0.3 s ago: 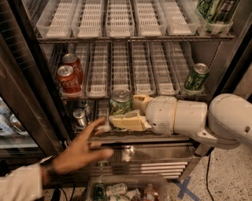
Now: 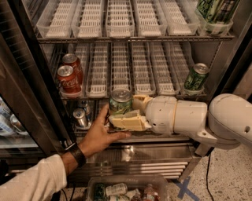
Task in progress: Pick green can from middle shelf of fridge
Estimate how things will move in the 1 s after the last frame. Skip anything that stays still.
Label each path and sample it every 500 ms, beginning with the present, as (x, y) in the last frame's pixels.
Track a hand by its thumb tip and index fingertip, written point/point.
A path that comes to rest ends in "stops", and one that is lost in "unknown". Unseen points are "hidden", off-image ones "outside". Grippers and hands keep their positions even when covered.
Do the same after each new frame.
human hand: (131, 135)/(108, 104) (131, 132)/(110, 101) (128, 131)/(110, 100)

